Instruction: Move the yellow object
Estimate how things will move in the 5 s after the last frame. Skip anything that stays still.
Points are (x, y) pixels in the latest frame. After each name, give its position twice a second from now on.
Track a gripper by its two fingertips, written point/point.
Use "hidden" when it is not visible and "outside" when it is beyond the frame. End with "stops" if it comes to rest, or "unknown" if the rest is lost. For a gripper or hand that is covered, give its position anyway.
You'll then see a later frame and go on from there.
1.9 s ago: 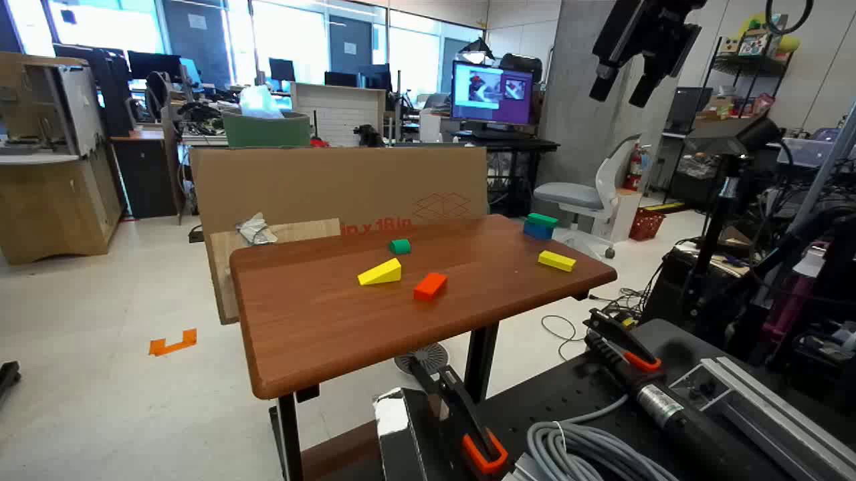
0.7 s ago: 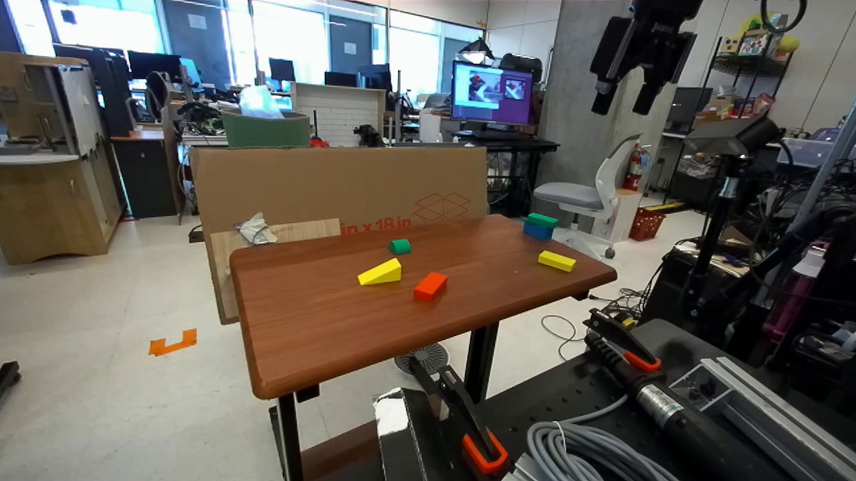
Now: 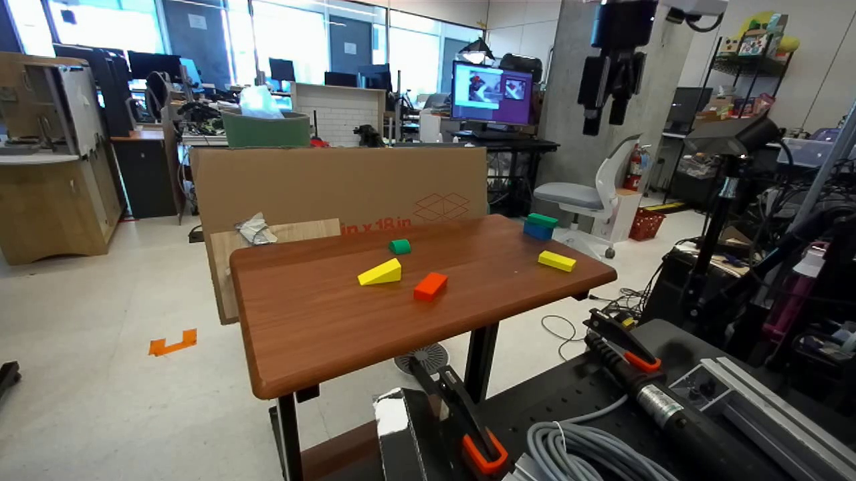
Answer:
yellow rectangular block: (556, 261) (556, 261) (556, 261) (556, 261) (556, 261) (557, 261) (557, 260) (544, 244) (520, 213) (511, 215) (503, 218)
gripper: (615, 124)/(592, 135) (574, 161)/(559, 174) (546, 199)/(530, 212) (552, 226)/(542, 243) (556, 243)/(548, 262) (559, 253)/(552, 268) (560, 258)/(556, 264) (547, 246)/(543, 252) (521, 201)/(515, 206) (509, 188)/(502, 192) (506, 219)/(500, 223)

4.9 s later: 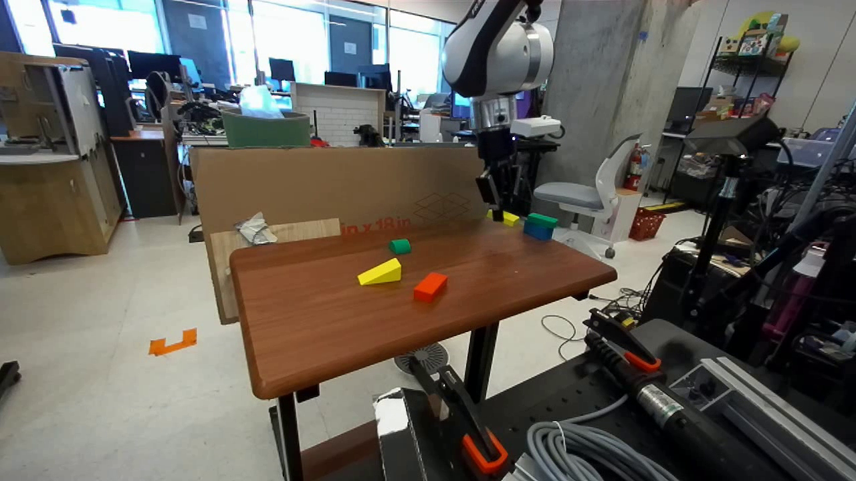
yellow rectangular block: (503, 216) (502, 230) (502, 231) (502, 231) (502, 231) (502, 231) (502, 231) (503, 234) (507, 242) (512, 250) (530, 258)
gripper: (507, 216)/(500, 220) (505, 229)/(499, 233) (506, 226)/(496, 233) (503, 203)/(486, 215) (500, 198)/(482, 210) (514, 212)/(496, 223) (514, 224)/(496, 235) (513, 232)/(502, 240) (509, 231)/(504, 236) (517, 245)/(512, 251) (541, 261)/(535, 268)

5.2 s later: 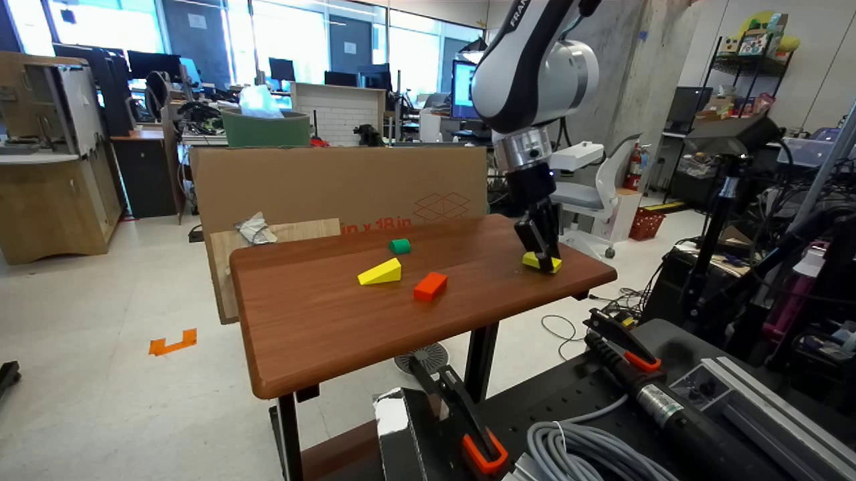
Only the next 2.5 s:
yellow rectangular block: (542, 262) (562, 258) (564, 259) (559, 261) stops
gripper: (555, 262)/(548, 269) (576, 258)/(569, 265) (578, 260)/(571, 267) (571, 261)/(564, 268) (571, 255)/(559, 270) (547, 210)/(528, 229)

